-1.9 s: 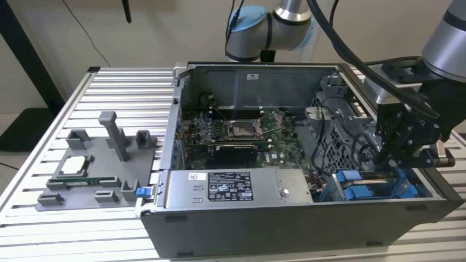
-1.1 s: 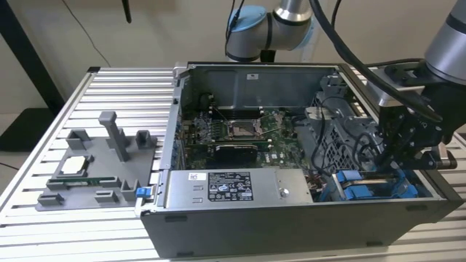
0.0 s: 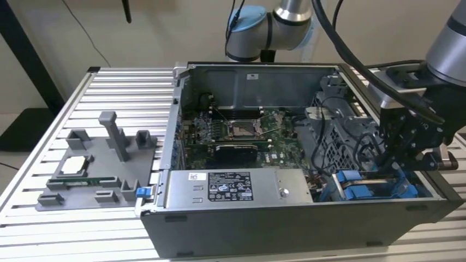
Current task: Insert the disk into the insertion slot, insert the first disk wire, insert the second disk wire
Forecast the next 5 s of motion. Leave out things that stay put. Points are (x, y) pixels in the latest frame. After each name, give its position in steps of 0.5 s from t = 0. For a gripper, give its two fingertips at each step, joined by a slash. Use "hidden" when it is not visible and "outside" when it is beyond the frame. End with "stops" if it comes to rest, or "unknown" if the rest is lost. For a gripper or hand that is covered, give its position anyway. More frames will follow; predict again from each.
gripper: (381, 161)/(391, 176) (381, 161)/(391, 176) (380, 161)/(390, 176) (380, 160)/(390, 175) (379, 160)/(389, 175) (379, 160)/(389, 175) (379, 161)/(388, 175) (377, 163)/(386, 178) (370, 148)/(398, 190) (371, 147)/(399, 189) (374, 144)/(402, 186)

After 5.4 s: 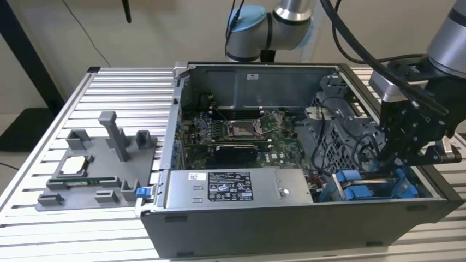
gripper: (377, 138)/(407, 181) (380, 135)/(411, 178) (385, 128)/(417, 171) (391, 125)/(424, 167) (401, 123)/(436, 166) (403, 121)/(436, 164) (400, 122)/(433, 164) (399, 122)/(430, 165) (397, 120)/(426, 163) (397, 119)/(425, 163) (396, 122)/(419, 160)

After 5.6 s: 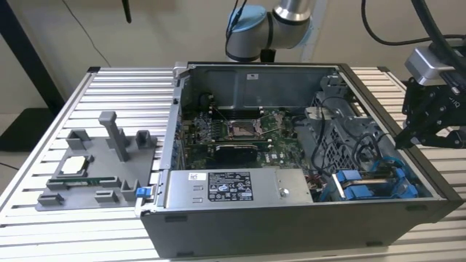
gripper: (403, 142)/(403, 142) (403, 142)/(403, 142) (403, 142)/(403, 142) (403, 139)/(403, 139) (399, 137)/(399, 137) (397, 136)/(397, 136) (396, 123)/(411, 146) (392, 118)/(421, 161) (393, 120)/(423, 163) (396, 120)/(427, 163) (396, 123)/(426, 165)

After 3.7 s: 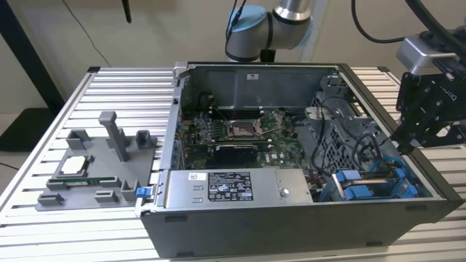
gripper: (392, 119)/(422, 162) (395, 120)/(425, 163) (396, 121)/(427, 164) (396, 123)/(425, 166) (404, 147)/(404, 147) (403, 147)/(403, 147) (404, 146)/(404, 146) (397, 122)/(427, 165) (398, 124)/(427, 168) (398, 126)/(427, 171) (397, 128)/(425, 172)

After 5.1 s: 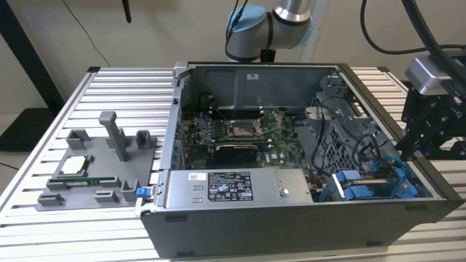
gripper: (397, 128)/(424, 172) (395, 127)/(422, 172) (394, 126)/(419, 171) (393, 126)/(418, 171) (394, 127)/(419, 172) (394, 127)/(419, 171) (395, 124)/(421, 169) (401, 146)/(401, 146) (398, 144)/(398, 144) (391, 143)/(391, 143) (383, 143)/(383, 143)

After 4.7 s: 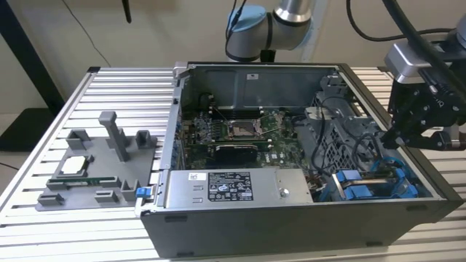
gripper: (388, 143)/(388, 143) (380, 142)/(380, 142) (370, 143)/(370, 143) (361, 144)/(361, 144) (362, 151)/(362, 151) (361, 154)/(361, 154) (359, 157)/(359, 157) (364, 158)/(364, 158) (370, 160)/(370, 160) (370, 160)/(370, 160) (365, 129)/(392, 175)

